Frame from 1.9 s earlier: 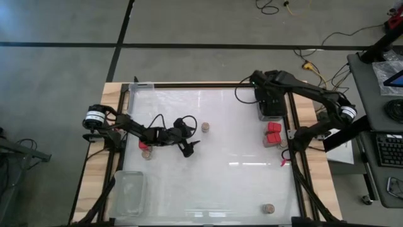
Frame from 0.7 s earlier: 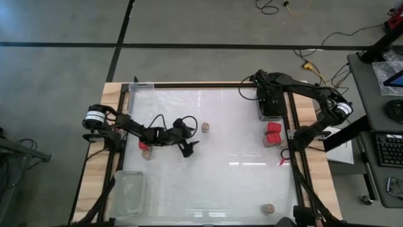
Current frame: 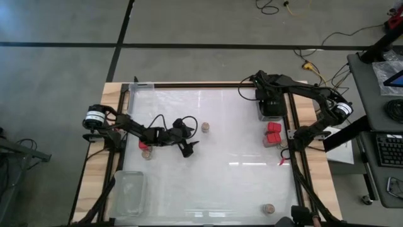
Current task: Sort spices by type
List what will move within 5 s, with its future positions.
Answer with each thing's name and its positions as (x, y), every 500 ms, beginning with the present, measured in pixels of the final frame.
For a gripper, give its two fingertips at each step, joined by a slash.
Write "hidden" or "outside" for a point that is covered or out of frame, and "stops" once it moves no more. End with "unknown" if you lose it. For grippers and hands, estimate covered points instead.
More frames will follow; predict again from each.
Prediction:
robot's left gripper: (195, 130)/(199, 141) (195, 130)/(199, 141) (195, 130)/(199, 141) (195, 130)/(199, 141) (196, 130)/(200, 141) (203, 135)/(204, 148) (205, 124)/(202, 136) (208, 121)/(203, 132) (211, 122)/(205, 133) (210, 125)/(205, 132) (207, 124)/(204, 130)
robot's right gripper: (273, 100)/(272, 89) (273, 100)/(272, 89) (273, 98)/(274, 85) (272, 94)/(275, 81) (257, 95)/(260, 84) (234, 124)/(236, 112) (233, 136)/(235, 122) (235, 135)/(238, 121) stops

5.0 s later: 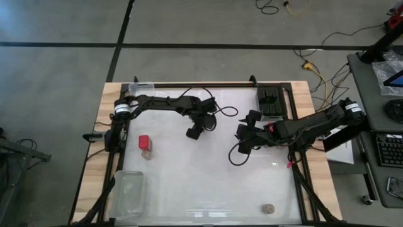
robot's left gripper: (207, 124)/(204, 130) (189, 120)/(187, 126) (156, 103)/(158, 109) (146, 97)/(150, 102) (145, 103)/(149, 107) (144, 104)/(148, 107) (146, 107)/(150, 110) stops

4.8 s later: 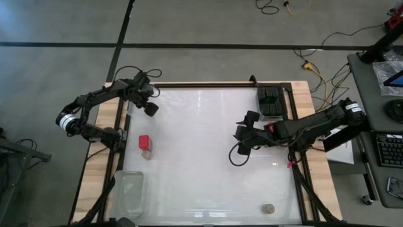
robot's left gripper: (148, 107)/(153, 110) (146, 102)/(151, 106) (146, 94)/(152, 100) (153, 144)/(155, 152) (143, 157)/(150, 164) (138, 159)/(146, 167) (140, 156)/(148, 163) (147, 151)/(154, 158) (150, 151)/(157, 159) (151, 154)/(156, 163) (154, 154)/(157, 163)
robot's right gripper: (233, 134)/(236, 124) (234, 134)/(236, 124) (233, 134)/(236, 123) (232, 133)/(237, 120) (232, 146)/(235, 132) (236, 167)/(237, 153) (237, 171)/(237, 155) stops

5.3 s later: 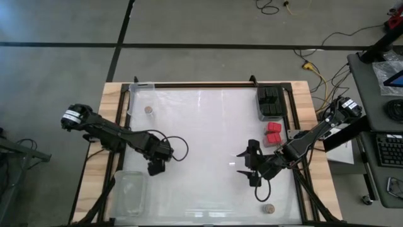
round brown spice jar: hidden hidden hidden hidden (137, 103) (137, 106) (139, 111) (139, 113) stops
robot's left gripper: (155, 155)/(156, 163) (155, 156)/(156, 162) (164, 155)/(165, 161) (155, 121)/(158, 127) (134, 101)/(141, 103) (136, 106)/(142, 107) (137, 109)/(143, 109) (138, 110)/(144, 110) stops
robot's right gripper: (237, 171)/(237, 157) (237, 171)/(237, 157) (237, 170)/(237, 157) (238, 173)/(238, 159) (240, 177)/(239, 164) (241, 179)/(241, 167) stops

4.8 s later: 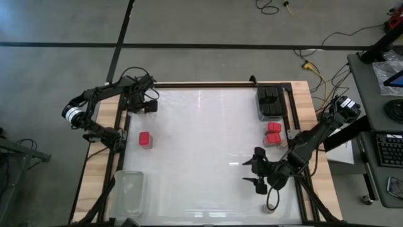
robot's left gripper: (139, 113)/(146, 114) (138, 111)/(145, 111) (140, 101)/(148, 101) (142, 104)/(149, 104) (140, 104)/(148, 105) (142, 106)/(150, 107) (141, 103)/(148, 105) (156, 91)/(163, 94) (194, 136)/(195, 146) (197, 142)/(199, 152) (202, 145)/(205, 154)
robot's right gripper: (243, 178)/(242, 166) (243, 178)/(242, 165) (243, 178)/(242, 166) (243, 177)/(243, 166) (243, 178)/(243, 165) (243, 178)/(243, 165) (243, 177)/(243, 165) (240, 177)/(240, 163) (239, 184)/(238, 167) (255, 197)/(252, 181) (268, 205)/(267, 190)

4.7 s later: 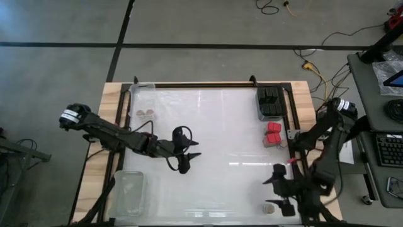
robot's left gripper: (199, 144)/(201, 153) (204, 144)/(206, 152) (208, 146)/(210, 155) (211, 148)/(213, 157) (212, 144)/(214, 153) (212, 144)/(214, 153) (212, 144)/(214, 153) (212, 144)/(214, 153) (212, 142)/(215, 151) (213, 140)/(215, 149) (214, 152)/(215, 161)
robot's right gripper: (265, 200)/(263, 185) (271, 210)/(271, 195) (269, 214)/(272, 197) (269, 214)/(275, 198) (271, 211)/(277, 195) (270, 217)/(276, 201) (270, 217)/(275, 202) (270, 217)/(275, 204) (270, 210)/(271, 203) (261, 200)/(259, 192) (250, 183)/(245, 177)

